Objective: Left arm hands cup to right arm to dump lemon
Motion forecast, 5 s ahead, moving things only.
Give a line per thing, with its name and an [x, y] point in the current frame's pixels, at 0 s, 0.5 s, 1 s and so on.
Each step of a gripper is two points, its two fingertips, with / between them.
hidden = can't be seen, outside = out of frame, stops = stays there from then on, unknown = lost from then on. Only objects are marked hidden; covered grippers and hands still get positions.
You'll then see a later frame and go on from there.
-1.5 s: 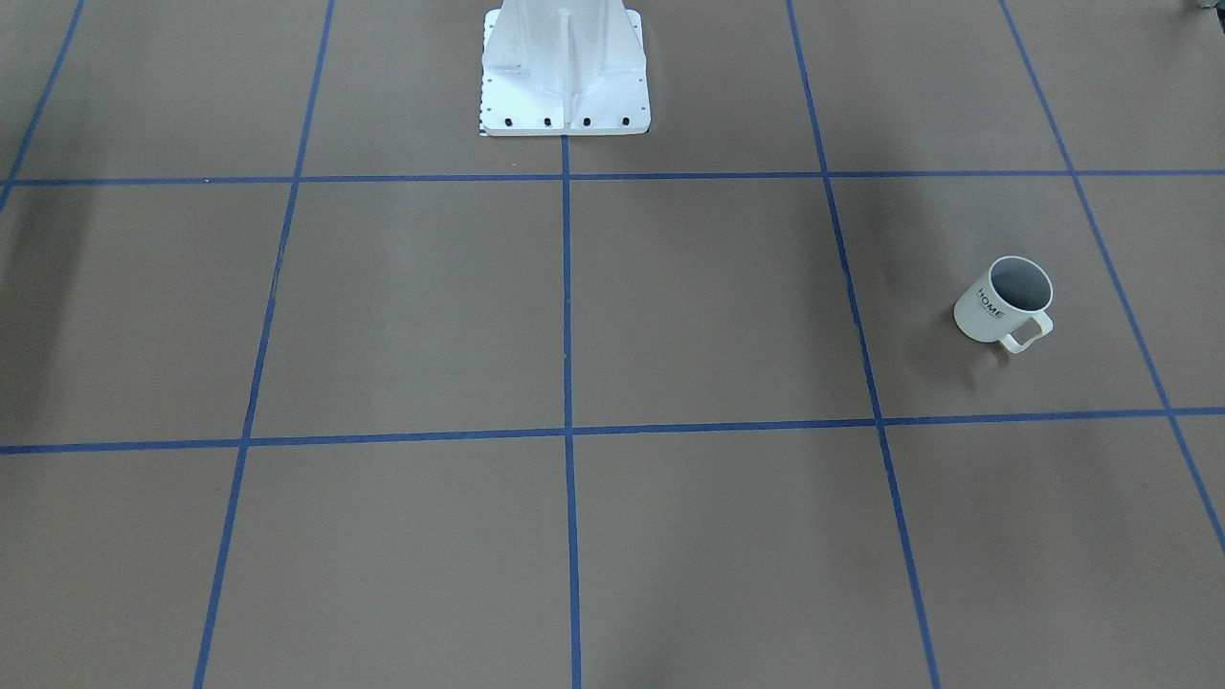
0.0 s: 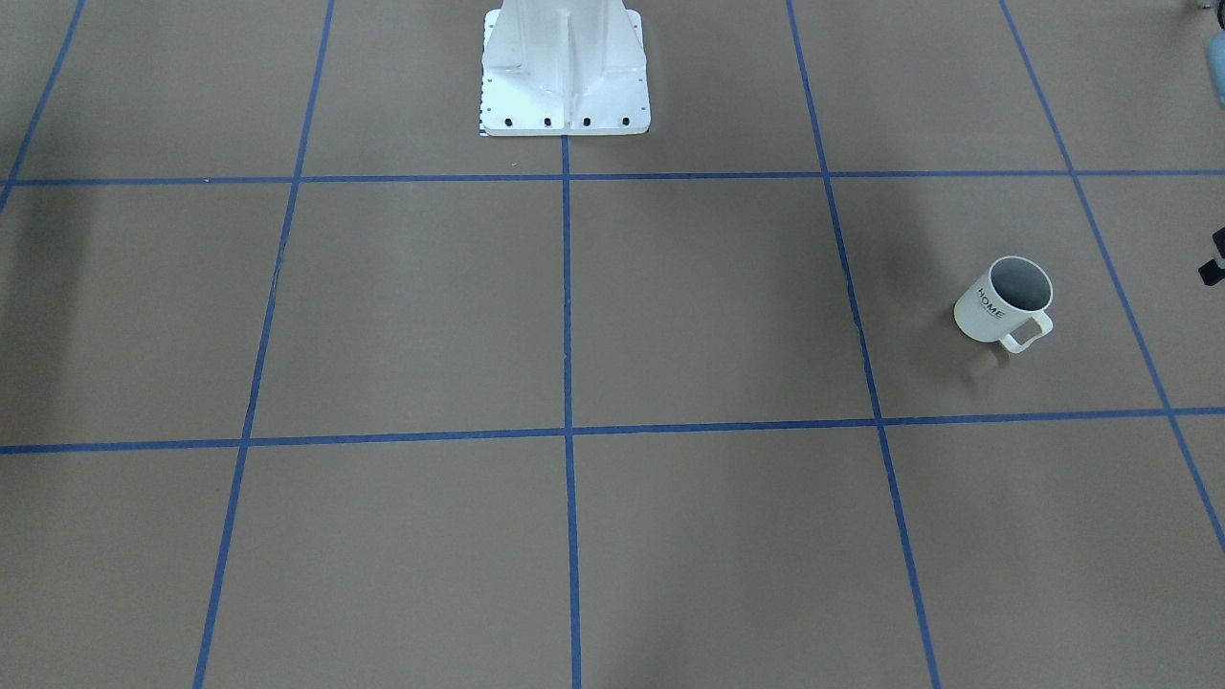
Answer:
white mug: [1003, 302] [1003, 302] [1003, 302] [1003, 302] [1004, 303] [1006, 306] [1008, 308] [957, 348] [897, 393] [833, 422] [760, 425]
green lemon: hidden hidden hidden hidden hidden hidden hidden hidden hidden [827, 422] [753, 424]
robot's left gripper: outside/[1214, 280] [1145, 295]/[1082, 302] [1089, 285]/[1030, 295] [1084, 276]/[1026, 287] [1063, 278]/[1008, 288] [1036, 283]/[1016, 287] [1036, 289]/[1034, 289] [1026, 306]/[1023, 307] [948, 349]/[945, 350] [856, 405]/[854, 408] [765, 411]/[763, 414]
robot's right gripper: outside outside outside outside outside outside outside outside [41, 368]/outside [248, 393]/[156, 431] [421, 365]/[340, 409]

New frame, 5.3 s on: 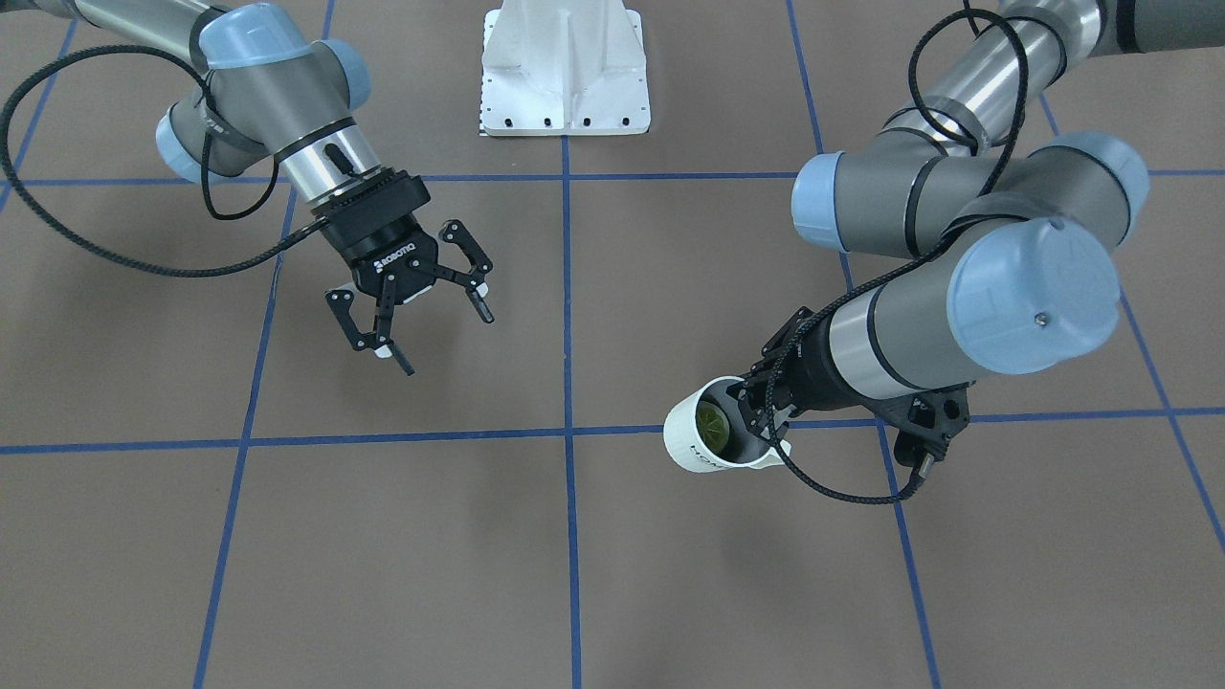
white mug: [718, 427] [701, 425] [633, 379] [595, 352] [568, 331] [552, 316] [540, 302] [532, 294] [527, 293] [523, 294] [477, 301]
green lemon: [710, 425] [693, 423] [627, 377] [590, 350] [564, 331] [548, 316] [536, 302] [531, 297] [526, 298] [521, 301] [517, 302]
robot's left gripper: [738, 390]/[737, 393] [711, 384]/[709, 387] [657, 343]/[655, 346] [620, 317]/[618, 320] [598, 301]/[596, 304] [577, 284]/[574, 287] [568, 271]/[566, 273] [564, 265]/[562, 267] [562, 263]/[559, 265] [576, 251]/[546, 277] [620, 262]/[563, 315]
robot's right gripper: [484, 326]/[410, 373] [555, 284]/[488, 329] [564, 281]/[498, 324] [566, 279]/[499, 323] [566, 281]/[499, 324] [565, 282]/[499, 325] [563, 287]/[497, 330] [562, 289]/[497, 331] [563, 289]/[498, 331] [562, 291]/[501, 330] [545, 300]/[482, 339]

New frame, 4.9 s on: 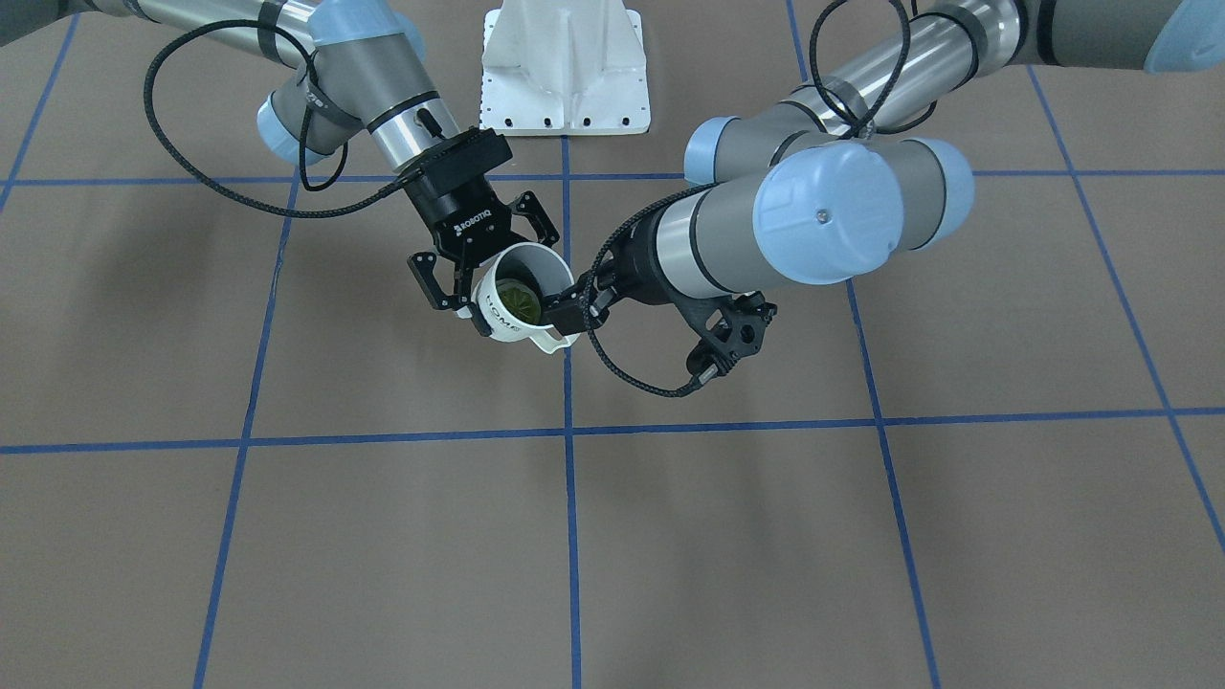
white mug: [521, 295] [351, 319] [181, 343] [11, 368] hidden hidden hidden hidden hidden hidden hidden
robot's left gripper: [608, 251]/[551, 302] [651, 303]/[595, 357] [712, 365]/[654, 417] [754, 397]/[697, 447] [782, 415]/[727, 466] [881, 432]/[818, 459] [992, 397]/[918, 410] [1016, 375]/[937, 389] stops
robot's right gripper: [554, 294]/[492, 333] [450, 351]/[376, 383] [210, 407]/[115, 426] outside outside outside outside outside outside outside outside

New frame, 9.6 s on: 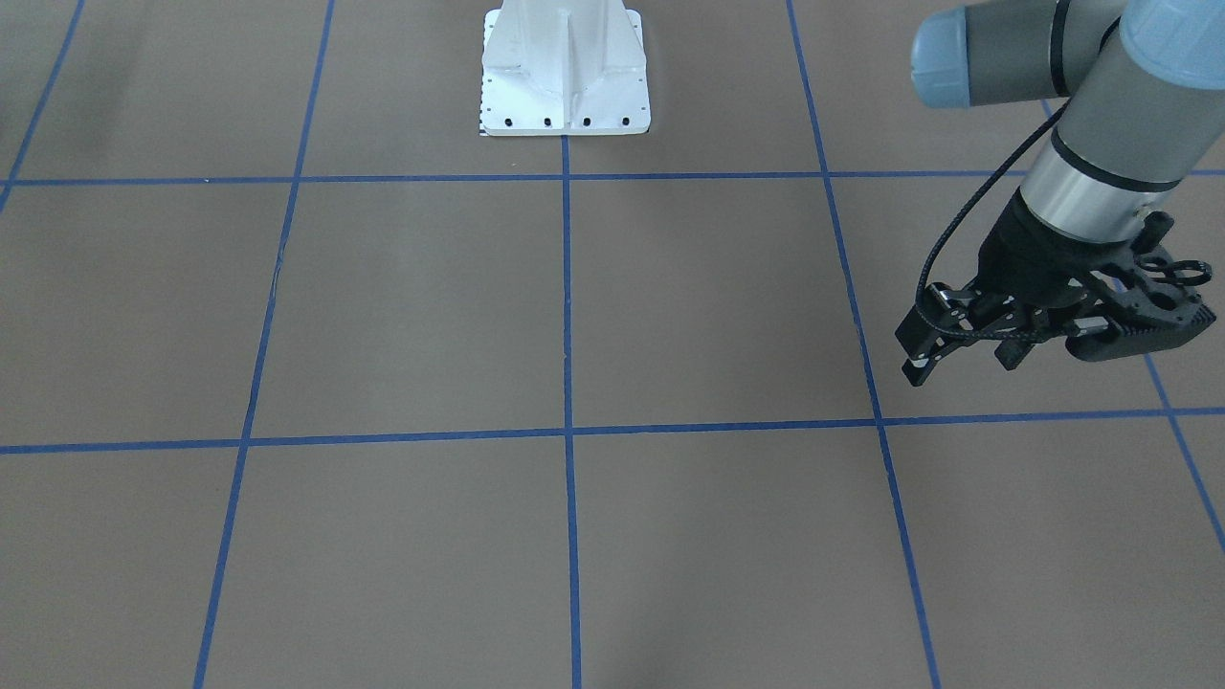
robot's left gripper: [999, 366]/[913, 379] [999, 366]/[913, 380] [998, 366]/[912, 379] [998, 366]/[912, 379] [998, 366]/[912, 380] [987, 362]/[901, 374] [974, 357]/[888, 367] [971, 357]/[886, 366] [966, 356]/[883, 366] [948, 351]/[865, 360] [943, 351]/[861, 360]

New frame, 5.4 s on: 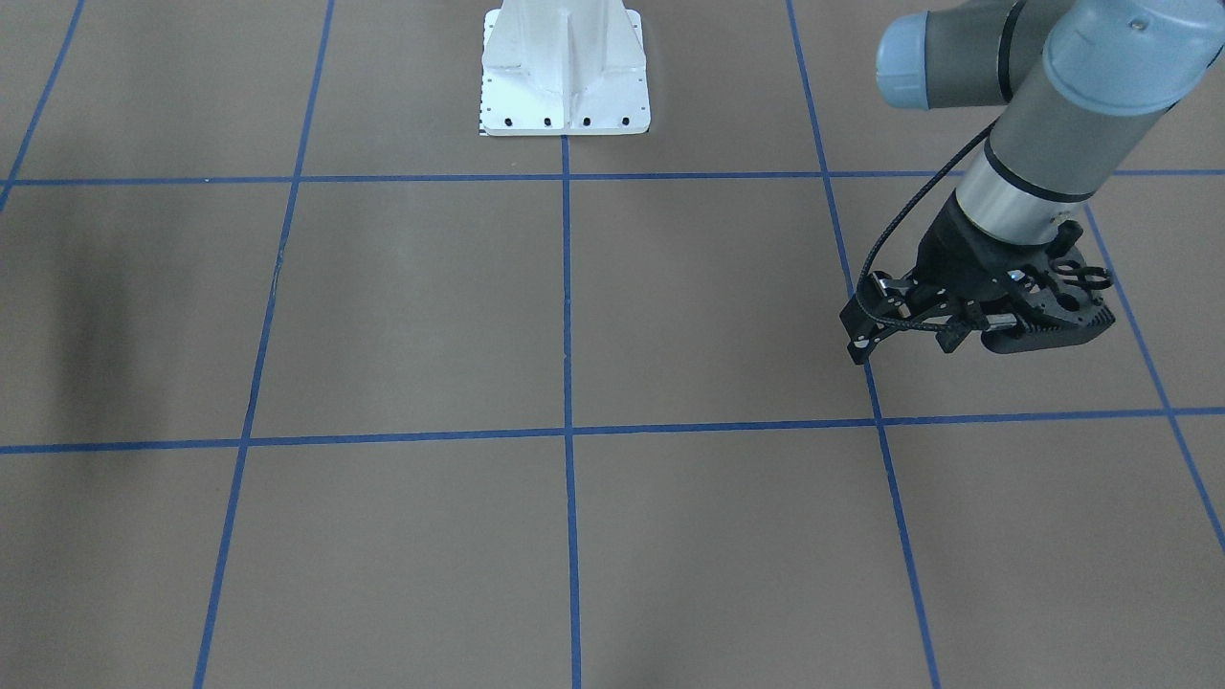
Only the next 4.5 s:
white mug: hidden hidden [222, 354] [310, 324] [398, 294] [463, 272] stops
robot's left gripper: [936, 347]/[854, 356] [904, 330]/[824, 336] [884, 323]/[806, 330] [815, 294]/[740, 299] [730, 245]/[657, 241] [633, 228]/[553, 217] [594, 268]/[516, 256] [570, 262]/[496, 249] [542, 255]/[491, 247] [521, 260]/[482, 254]
robot's right gripper: outside [68, 422]/outside [323, 359]/[222, 377] [448, 307]/[360, 322] [486, 295]/[403, 307] [494, 291]/[414, 302] stops

